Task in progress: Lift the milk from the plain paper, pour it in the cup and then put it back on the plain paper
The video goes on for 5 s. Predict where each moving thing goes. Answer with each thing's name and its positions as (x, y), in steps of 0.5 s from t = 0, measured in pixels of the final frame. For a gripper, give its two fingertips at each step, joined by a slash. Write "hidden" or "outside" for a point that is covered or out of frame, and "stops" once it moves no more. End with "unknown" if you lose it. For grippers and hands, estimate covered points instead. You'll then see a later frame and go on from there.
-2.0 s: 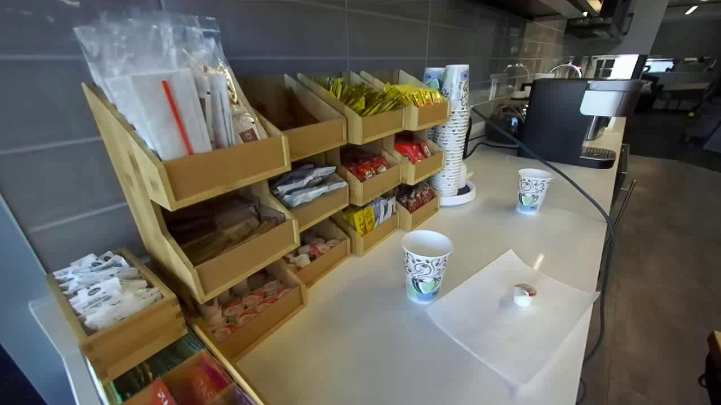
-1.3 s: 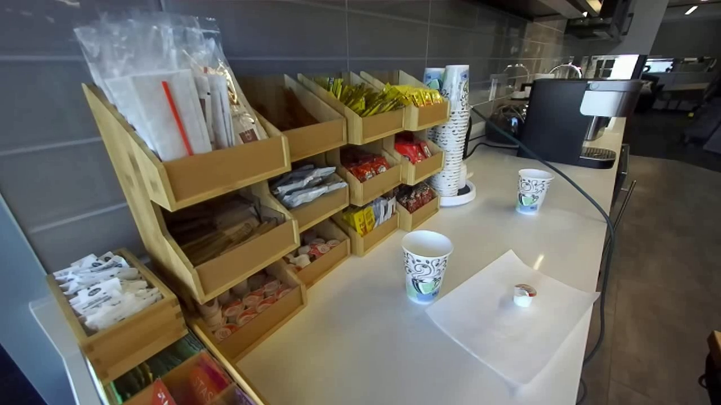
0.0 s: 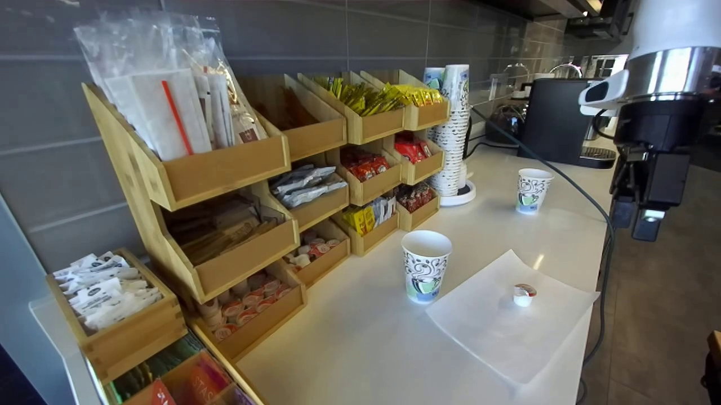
gripper: (620, 225)/(640, 237) (607, 243)/(623, 255) (605, 245)/(620, 257) (578, 258)/(589, 271) (551, 272)/(558, 283) (537, 274)/(541, 283) (529, 282)/(530, 287) (525, 287)/(525, 290) (521, 286)/(521, 287) stops

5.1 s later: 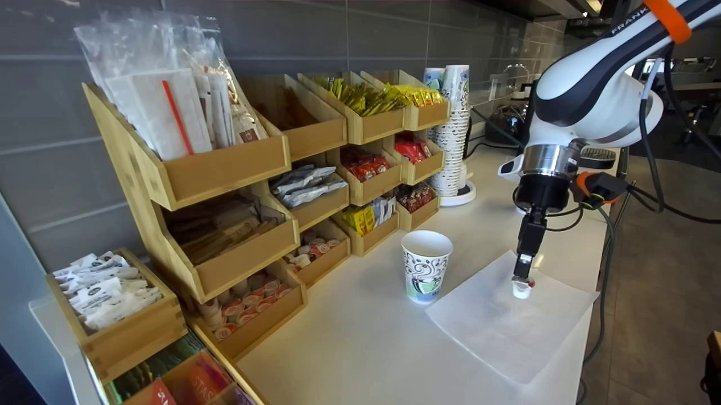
small white milk creamer pod: (522, 288) (523, 269) (517, 261) (498, 239) (476, 212) (457, 207) (448, 208) (444, 209) (439, 213) (433, 217) (429, 220)
gripper: (522, 278)/(522, 278) (522, 259)/(523, 259) (520, 256)/(520, 256) (503, 223)/(503, 223) (479, 200)/(479, 200) (457, 194)/(457, 194) (451, 197)/(451, 197) (449, 197)/(449, 197) (442, 202)/(443, 202) (434, 209)/(434, 210) (431, 209)/(431, 209)

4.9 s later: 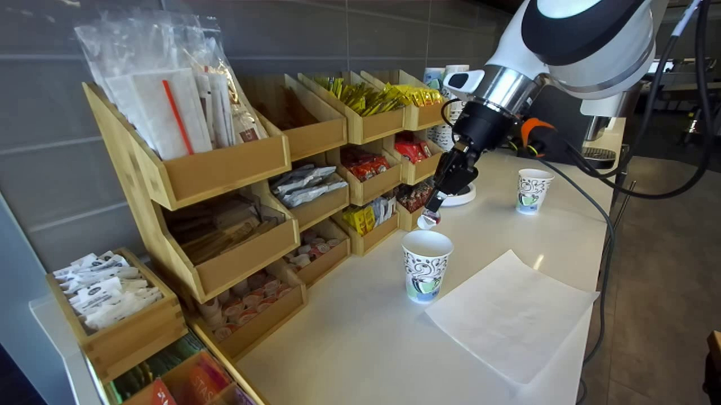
small white milk creamer pod: (428, 220) (431, 217) (435, 214) (434, 213) (437, 216) (430, 212) (425, 209) (422, 203) (420, 199) (420, 194) (420, 192)
gripper: (430, 209)/(430, 209) (435, 206)/(435, 206) (437, 202)/(437, 203) (436, 201)/(436, 201) (438, 205)/(439, 205) (432, 200)/(433, 200) (427, 198)/(428, 198) (424, 192)/(425, 193) (423, 188)/(424, 189) (423, 183)/(424, 183) (424, 181)/(424, 181)

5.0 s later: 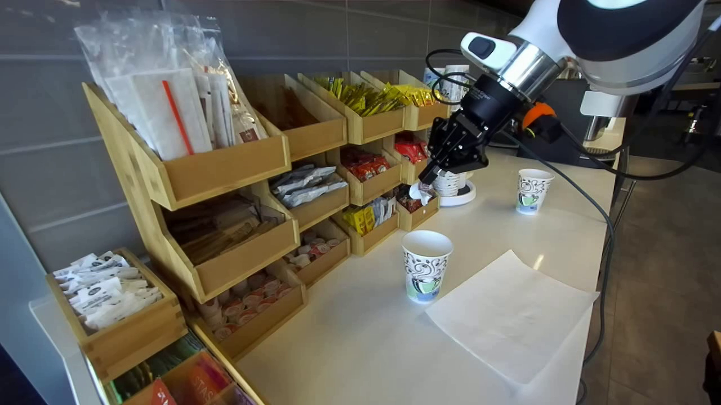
small white milk creamer pod: (420, 192) (421, 191) (424, 194) (430, 197) (437, 200) (445, 203) (458, 208) (478, 222) (488, 244) (489, 247) (496, 266)
gripper: (424, 181)/(424, 181) (424, 180)/(425, 180) (427, 183)/(427, 183) (434, 188)/(434, 189) (438, 189)/(439, 189) (448, 192)/(448, 192) (459, 195)/(460, 195) (479, 208)/(479, 208) (489, 235)/(490, 235) (489, 234)/(489, 235) (495, 254)/(495, 254)

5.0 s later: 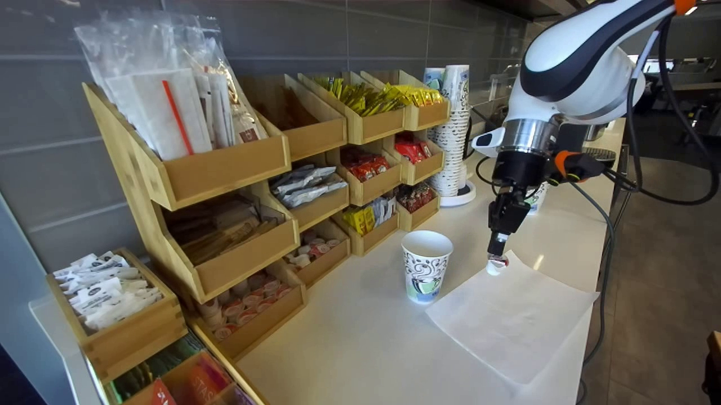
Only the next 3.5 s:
small white milk creamer pod: (496, 266) (504, 282) (507, 294) stops
gripper: (495, 254)/(495, 254) (503, 271)/(503, 271) (505, 282)/(505, 282) (504, 288)/(505, 288) (503, 286)/(506, 289) (497, 272)/(504, 277) (496, 241)/(505, 246) (502, 207)/(514, 211)

